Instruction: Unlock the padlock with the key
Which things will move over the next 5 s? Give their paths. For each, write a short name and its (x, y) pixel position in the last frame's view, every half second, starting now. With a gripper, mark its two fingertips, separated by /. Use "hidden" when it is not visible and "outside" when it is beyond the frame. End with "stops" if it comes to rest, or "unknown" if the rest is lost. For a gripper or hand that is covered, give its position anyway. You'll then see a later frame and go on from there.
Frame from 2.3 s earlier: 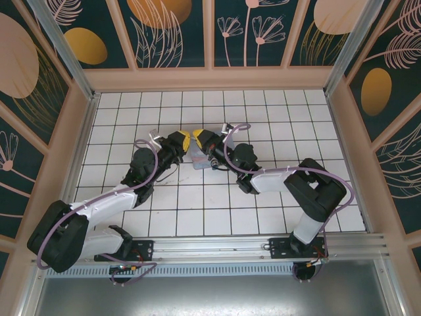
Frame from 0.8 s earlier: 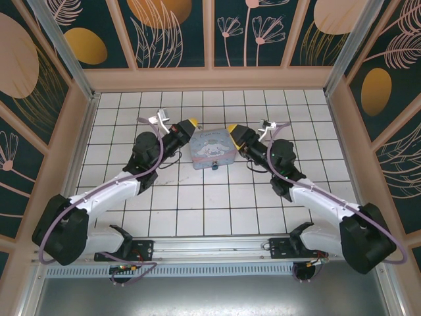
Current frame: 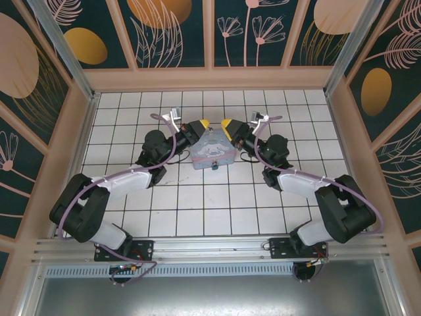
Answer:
small metal key: (210, 129) (209, 126) (210, 126) (210, 126) (209, 127) (209, 128) (211, 131) (217, 134) (228, 137) (238, 141) (236, 144)
robot's left gripper: (207, 122)/(207, 122) (206, 118)/(206, 118) (207, 120)/(207, 120) (207, 119)/(207, 119) (206, 119)/(206, 118) (206, 118)/(206, 118) (200, 119)/(204, 113) (200, 124)/(205, 118) (193, 154)/(201, 148) (196, 167)/(207, 161) (199, 169)/(210, 163)
robot's right gripper: (223, 121)/(223, 125) (218, 122)/(218, 126) (213, 120)/(213, 124) (210, 122)/(210, 125) (209, 122)/(209, 123) (210, 122)/(210, 122) (212, 127)/(212, 127) (215, 128)/(215, 129) (235, 133)/(235, 133) (243, 136)/(243, 136) (239, 141)/(239, 141)

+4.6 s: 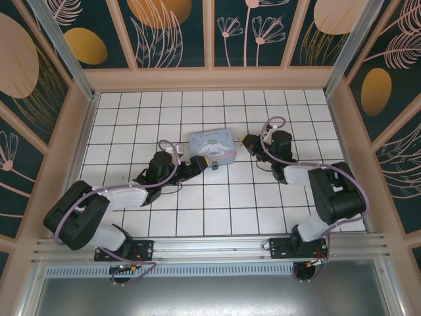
small metal key: (240, 142) (234, 145) (229, 148) (226, 136) (220, 135) (218, 136) stops
robot's left gripper: (198, 168)/(208, 162) (198, 168)/(209, 162) (192, 161)/(205, 156) (189, 158)/(203, 156) (196, 169)/(210, 169) (200, 169)/(215, 169) (202, 166)/(217, 169) (200, 163)/(216, 167) (205, 160)/(221, 165) stops
robot's right gripper: (242, 138)/(242, 138) (236, 142)/(236, 142) (228, 144)/(228, 144) (228, 133)/(229, 133) (220, 134)/(220, 134) stops

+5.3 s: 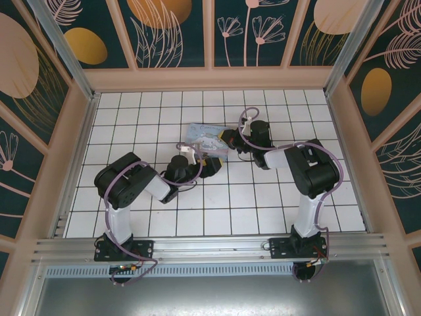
small metal key: (218, 138) (218, 138) (218, 138) (218, 138) (218, 138) (218, 138) (218, 138) (218, 138) (218, 138) (220, 144) (220, 169)
robot's left gripper: (209, 161)/(221, 160) (208, 163)/(218, 160) (209, 163)/(216, 160) (210, 162)/(216, 161) (208, 162)/(214, 161) (208, 162)/(212, 161) (208, 162)/(210, 161) (207, 161)/(211, 159) (208, 160)/(209, 159) (207, 161)/(209, 160) (209, 164)/(210, 163)
robot's right gripper: (219, 135)/(220, 135) (219, 135)/(220, 135) (219, 135)/(219, 135) (219, 135)/(219, 135) (219, 135)/(219, 135) (219, 135)/(219, 135) (219, 135)/(219, 135) (219, 135)/(219, 135) (219, 135)/(219, 135) (221, 140)/(221, 140) (221, 164)/(221, 164)

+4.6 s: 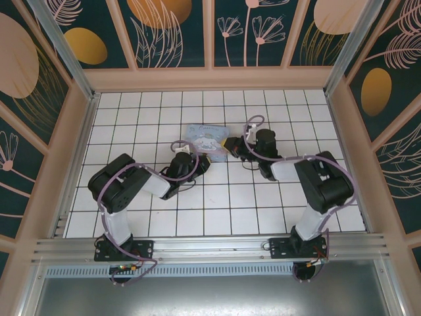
blue cartoon tin box: (207, 144) (209, 147) (210, 149) stops
small metal key: (220, 146) (220, 174) (223, 180) (223, 179) (222, 178) (221, 175) (220, 173) stops
robot's left gripper: (207, 161)/(208, 160) (210, 165)/(211, 165) (213, 166)/(214, 166) stops
robot's right gripper: (222, 142)/(222, 142) (221, 170)/(221, 170) (224, 177)/(224, 177) (225, 174)/(225, 174) (226, 174)/(226, 174) (225, 173)/(225, 173) (223, 170)/(223, 170) stops

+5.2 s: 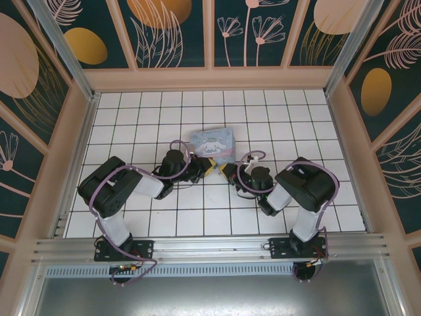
blue cartoon tin box: (213, 147) (213, 145) (212, 142) (212, 140) (212, 140) (211, 141) (208, 143) (209, 143) (207, 142) (205, 143) (204, 145)
small blue padlock: (216, 167) (216, 165) (214, 157) (213, 152) (214, 153) (213, 153) (212, 151) (212, 152) (211, 149) (210, 150) (209, 152)
small metal key: (219, 171) (219, 169) (218, 161) (217, 156) (217, 155) (217, 155) (215, 154) (216, 154) (214, 152) stops
robot's left gripper: (214, 166)/(214, 164) (214, 163)/(215, 162) (214, 159)/(214, 158) (212, 152)/(212, 150) (212, 153)/(213, 152) (213, 154)/(213, 152) (210, 151)/(210, 150) (211, 152)/(211, 151) (210, 149)/(210, 147) (209, 151)/(209, 150) (208, 155)/(208, 154)
robot's right gripper: (221, 166)/(221, 166) (222, 164)/(222, 164) (221, 159)/(221, 159) (218, 152)/(218, 152) (219, 152)/(219, 152) (219, 152)/(219, 152) (216, 151)/(216, 151) (216, 151)/(217, 151) (215, 147)/(215, 147) (215, 151)/(215, 151) (213, 155)/(214, 155)

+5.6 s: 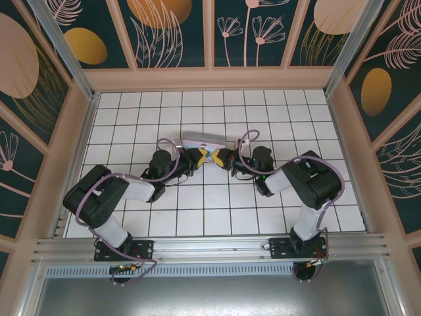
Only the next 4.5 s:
blue cartoon tin box: (203, 147) (203, 145) (202, 144) (200, 146) (197, 144) (197, 141) (196, 138) (196, 137) (196, 140) (197, 143)
small blue padlock: (207, 154) (207, 154) (206, 153) (204, 153) (202, 150) (202, 148) (203, 146) (202, 146) (202, 147) (202, 151)
small metal key: (211, 156) (210, 155) (209, 154) (207, 153) (205, 151) (205, 149) (206, 148) (206, 147) (205, 149) (205, 151)
robot's left gripper: (207, 155)/(207, 153) (206, 155)/(207, 154) (205, 152)/(205, 151) (204, 152)/(204, 151) (201, 151)/(201, 150) (202, 149)/(202, 148) (202, 147)/(202, 146) (201, 147)/(202, 146) (200, 147)/(200, 146) (202, 152)/(202, 150)
robot's right gripper: (212, 154)/(212, 154) (213, 154)/(213, 154) (210, 151)/(210, 151) (209, 151)/(209, 151) (206, 149)/(206, 149) (208, 147)/(208, 147) (207, 145)/(207, 145) (205, 144)/(205, 144) (204, 144)/(204, 144) (205, 147)/(206, 149)

